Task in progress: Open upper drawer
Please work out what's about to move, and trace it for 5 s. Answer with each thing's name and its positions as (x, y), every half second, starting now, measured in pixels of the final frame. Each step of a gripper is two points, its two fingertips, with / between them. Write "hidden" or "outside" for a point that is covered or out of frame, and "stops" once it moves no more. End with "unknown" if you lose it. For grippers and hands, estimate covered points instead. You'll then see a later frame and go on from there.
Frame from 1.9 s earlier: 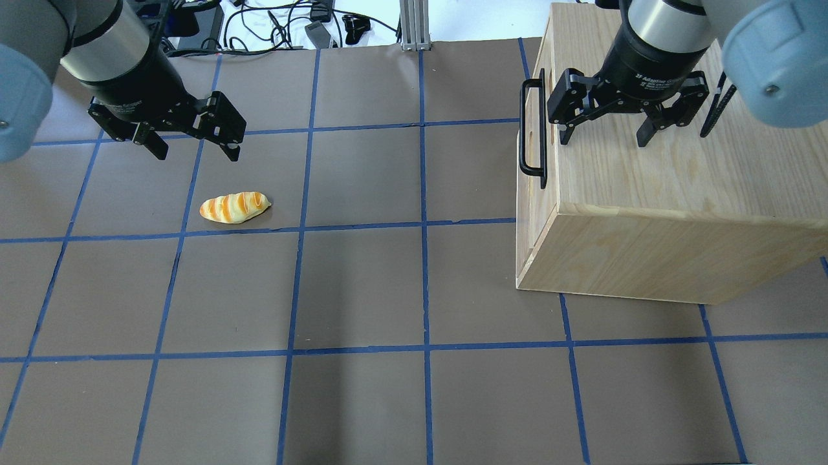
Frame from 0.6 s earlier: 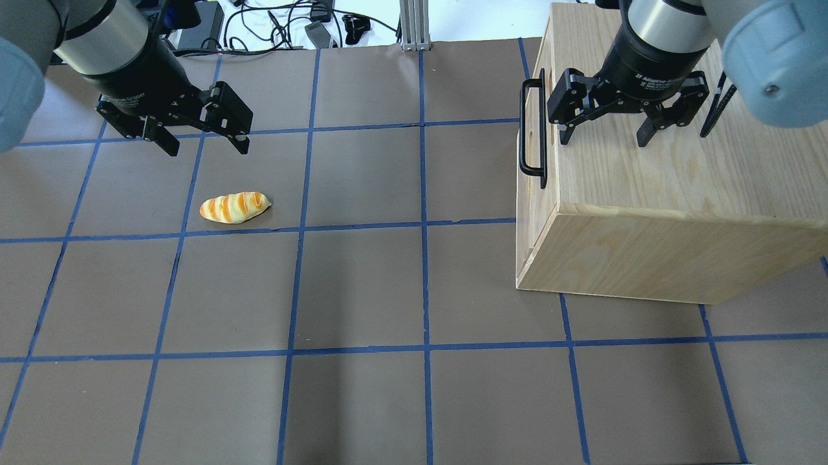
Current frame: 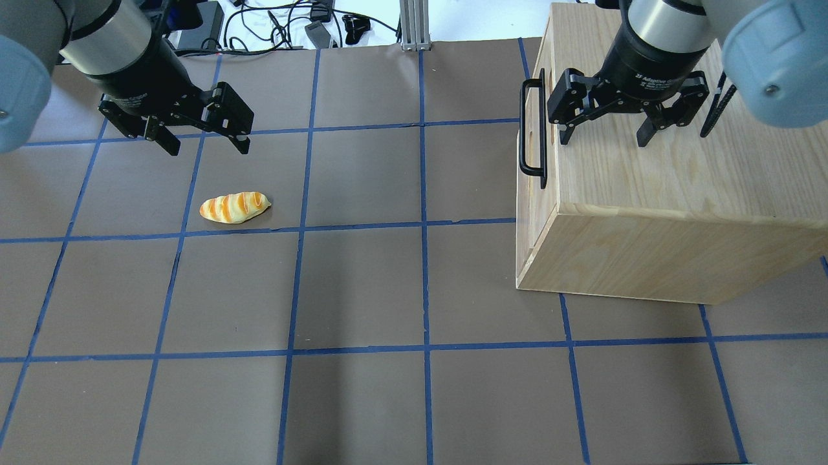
robot's left gripper: (182, 151)/(246, 149) (196, 148)/(259, 143) (252, 141)/(313, 133) (323, 132)/(381, 119) (382, 129)/(438, 111) (420, 134)/(475, 110) (448, 140)/(502, 116) (464, 146)/(518, 123) (471, 152)/(526, 130) (475, 156)/(530, 136) (475, 158)/(529, 138)

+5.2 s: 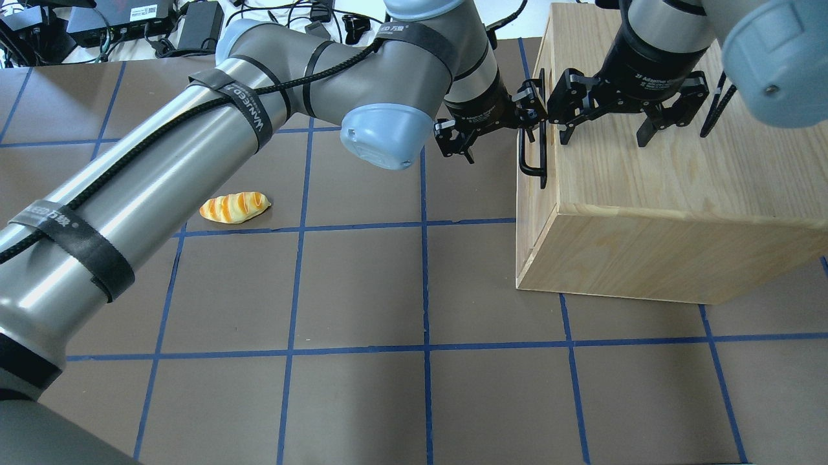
wooden upper drawer with black handle: (621, 128) (619, 128) (614, 128) (611, 128) (600, 128) (586, 128) (571, 128) (556, 128) (538, 128) (521, 128) (508, 128)
robot's left gripper: (474, 158)/(528, 139) (471, 158)/(526, 140) (465, 156)/(520, 141) (462, 153)/(517, 138) (452, 148)/(507, 135) (437, 142)/(491, 130) (422, 136)/(476, 124) (407, 131)/(460, 119) (389, 125)/(442, 114) (374, 119)/(426, 108) (362, 116)/(414, 105)

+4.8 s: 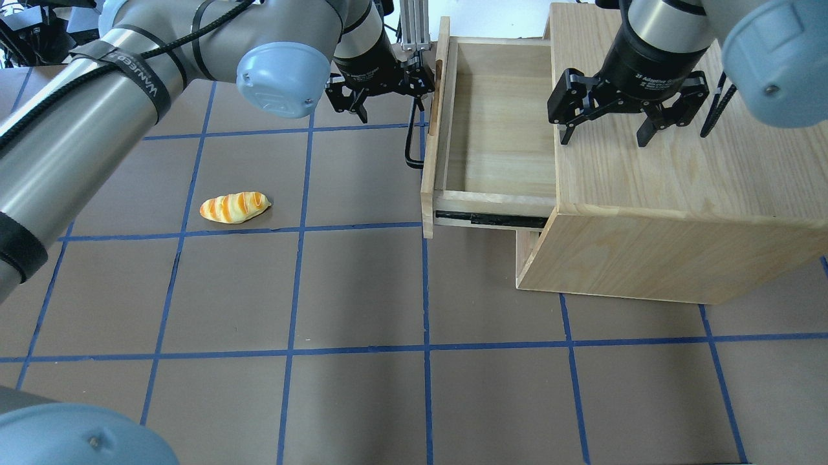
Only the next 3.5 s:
wooden upper drawer with black handle: (514, 128) (499, 128) (493, 128) (488, 128) stops
robot's left gripper: (367, 118)/(419, 107) (355, 114)/(406, 102) (350, 112)/(400, 100) (345, 110)/(396, 98) (339, 106)/(391, 94) (327, 99)/(381, 86) (246, 76)/(305, 71) (203, 97)/(264, 94)

